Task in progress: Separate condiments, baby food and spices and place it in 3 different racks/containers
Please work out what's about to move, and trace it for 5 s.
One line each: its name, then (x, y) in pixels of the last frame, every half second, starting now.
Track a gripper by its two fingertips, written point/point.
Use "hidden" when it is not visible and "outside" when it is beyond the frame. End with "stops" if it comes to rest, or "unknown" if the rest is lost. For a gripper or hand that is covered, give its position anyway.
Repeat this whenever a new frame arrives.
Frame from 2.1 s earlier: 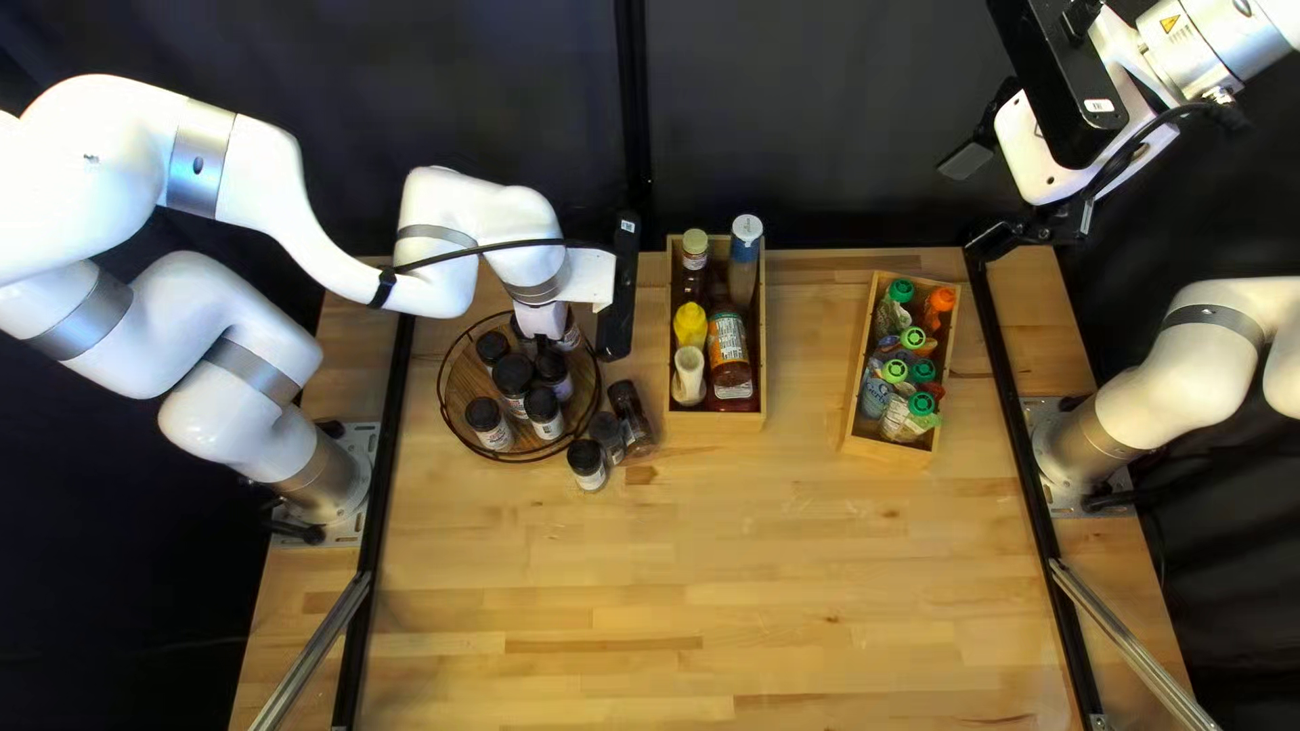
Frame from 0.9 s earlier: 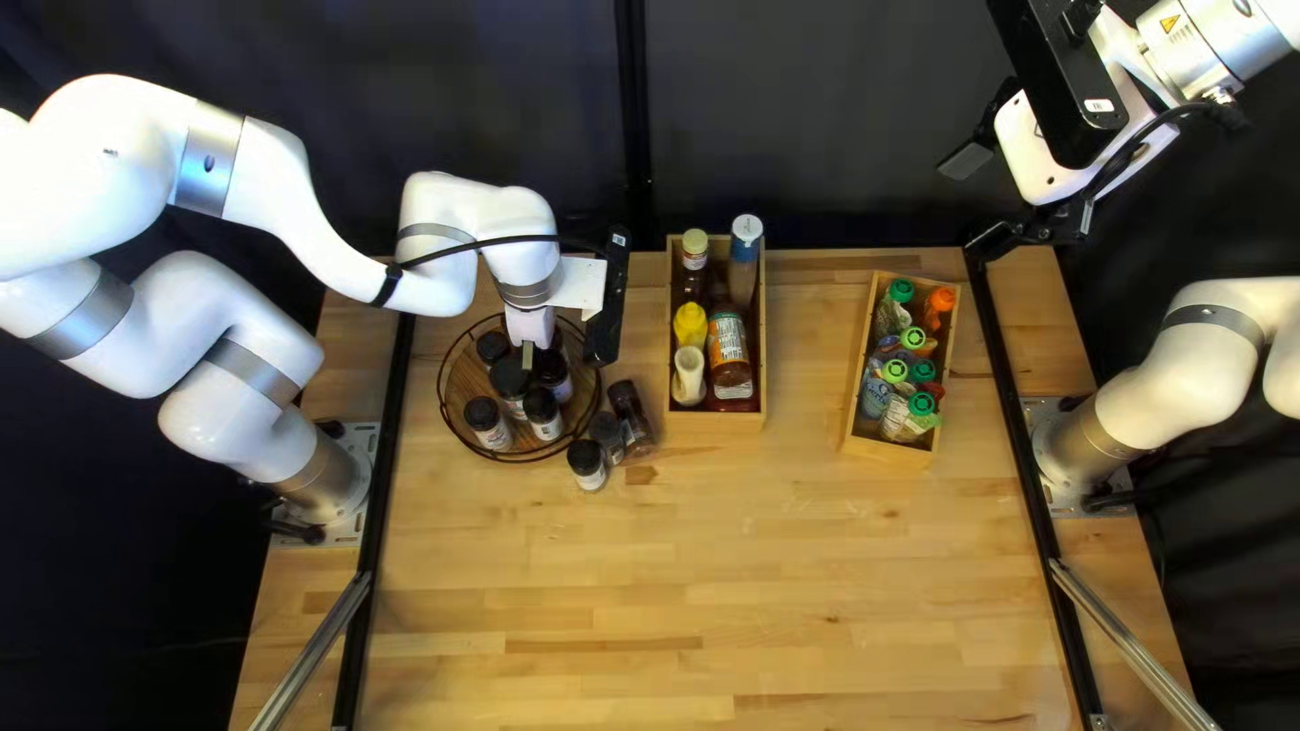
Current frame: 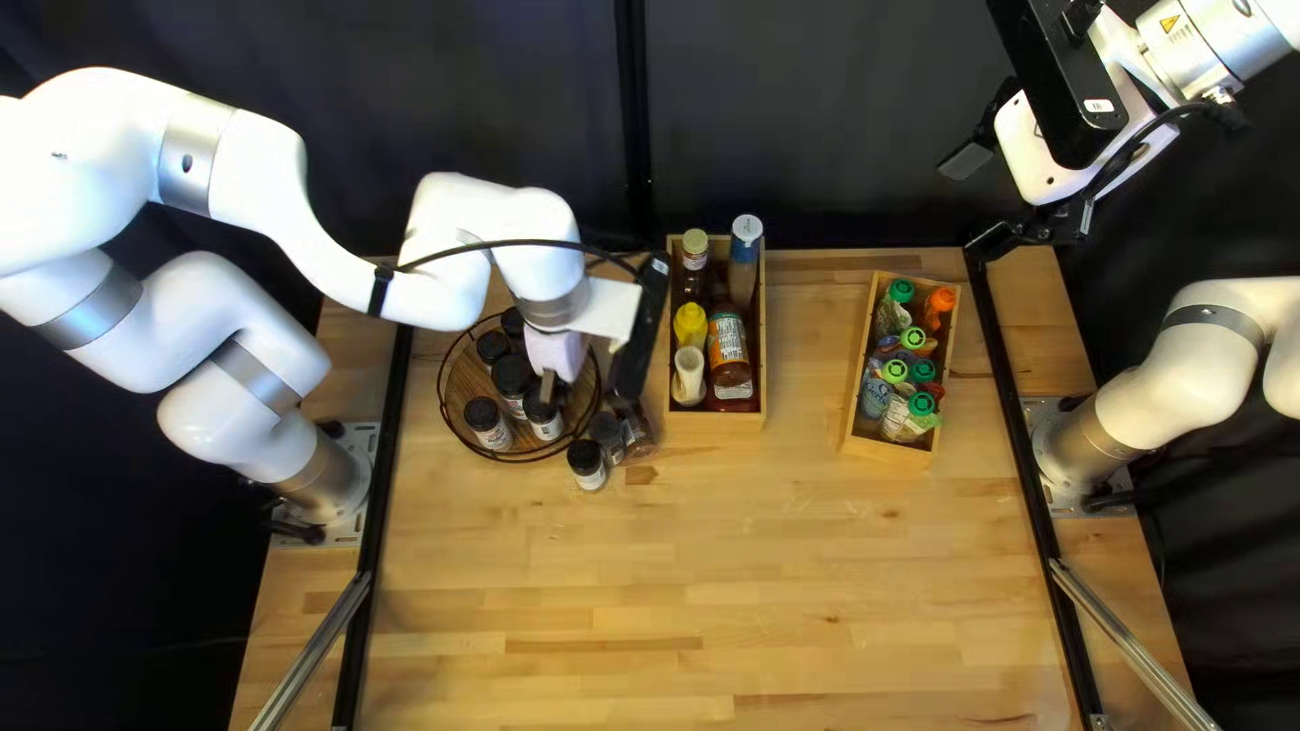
dark spice jar with black cap: (609, 439) hidden hidden hidden hidden (613, 443) (566, 409) (510, 370) (476, 356) (468, 373) (475, 382)
left gripper: (544, 406)/(567, 353) (595, 496)/(610, 431) (642, 489)/(609, 430) (639, 479)/(607, 428) (635, 469)/(604, 425) (632, 459)/(601, 422) (582, 420)/(552, 387) (525, 379)/(496, 351) (490, 366)/(462, 340) (484, 381)/(456, 357) (490, 390)/(458, 365)

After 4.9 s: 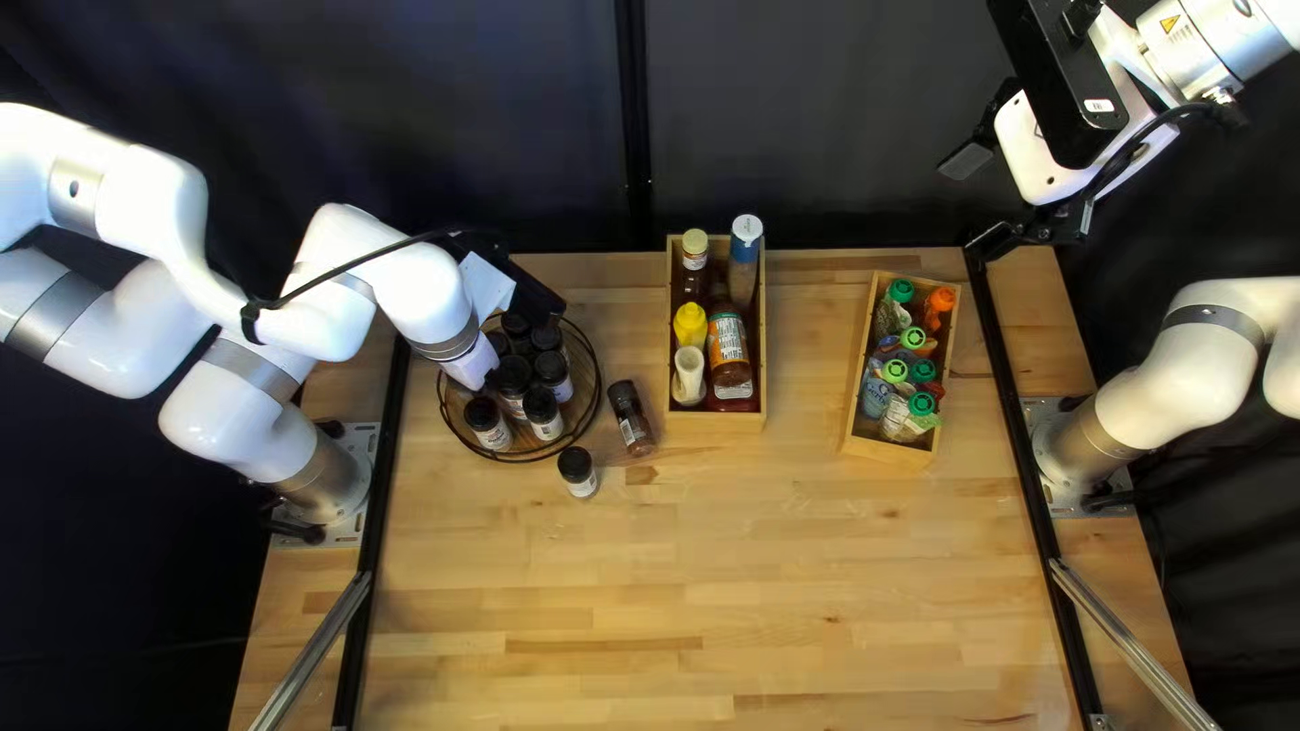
white spice jar with black cap: (579, 473) (579, 473) (579, 473) (579, 473) (579, 473) hidden hidden (579, 465) (581, 421) (577, 386) (570, 379)
left gripper: (490, 390)/(459, 365) (494, 394)/(455, 361) (498, 398)/(451, 357) (514, 459)/(503, 407) (530, 513)/(552, 453) (539, 526)/(578, 471) (544, 508)/(576, 460) (549, 489)/(573, 449) (559, 439)/(575, 401) (559, 400)/(570, 362) (556, 393)/(565, 355)

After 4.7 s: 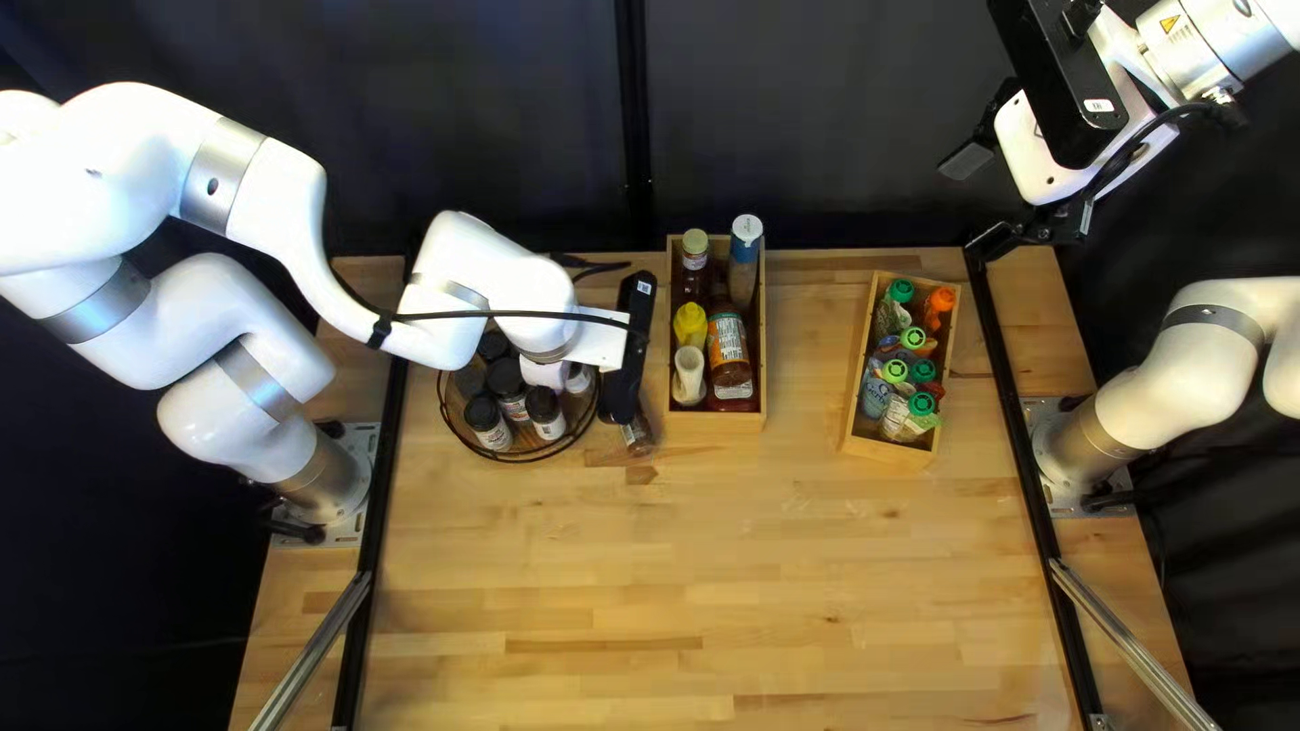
white spice jar with black cap: (573, 378) (569, 381) (564, 391) (562, 401) (561, 404) hidden hidden (557, 404) hidden hidden hidden
white-labeled spice jar: (546, 414) (546, 414) (535, 420) (523, 424) (518, 424) (518, 424) (518, 424) (518, 424) (518, 424) hidden hidden
left gripper: (557, 392)/(567, 353) (555, 395)/(564, 356) (549, 409)/(561, 360) (546, 426)/(566, 368) (550, 441)/(577, 384) (560, 472)/(600, 422) (553, 455)/(600, 406) (556, 442)/(601, 399) (563, 445)/(609, 400) (573, 443)/(619, 398) (584, 441)/(629, 397)

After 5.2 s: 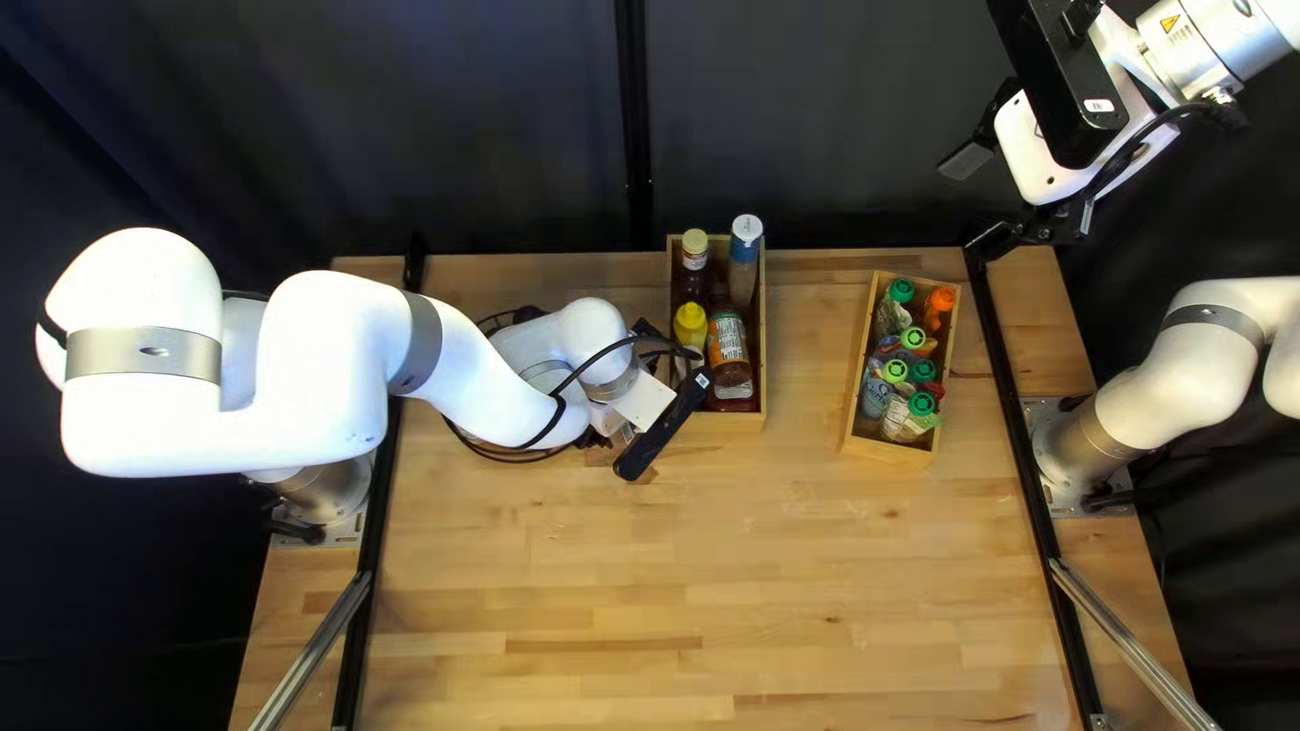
red-brown spice jar with black cap: (628, 416) (628, 419) (631, 442) (614, 441) (550, 424) (502, 413) hidden (522, 422) stops
left gripper: (589, 441)/(634, 396) (596, 441)/(635, 403) (602, 462)/(637, 427) (584, 463)/(617, 425) (525, 441)/(552, 403) (481, 424)/(505, 388) (490, 427)/(517, 393) (497, 428)/(525, 397) (494, 429)/(522, 399) (487, 434)/(521, 398) (492, 439)/(537, 395)

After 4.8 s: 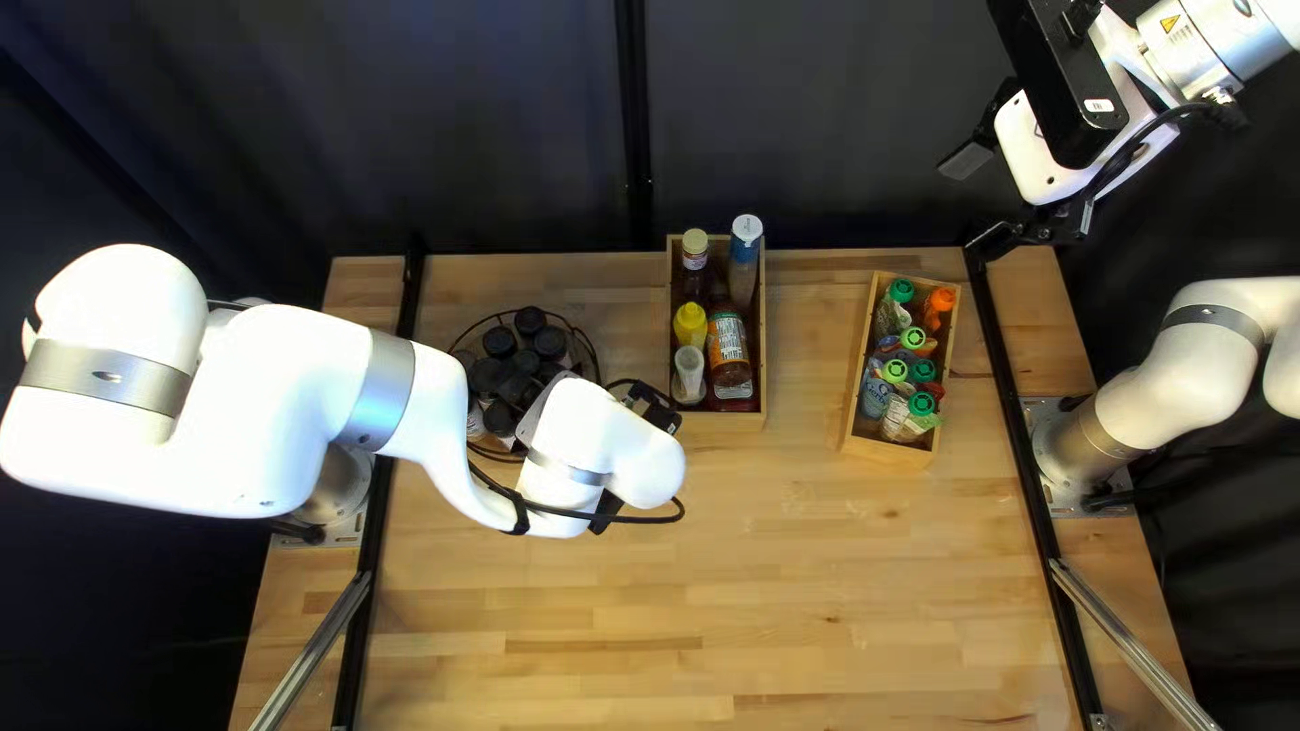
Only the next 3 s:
left gripper: (481, 439)/(526, 396) (508, 440)/(553, 394) (527, 436)/(572, 390) (522, 419)/(570, 380) (517, 402)/(567, 371) (497, 364)/(528, 310) (469, 317)/(472, 226)

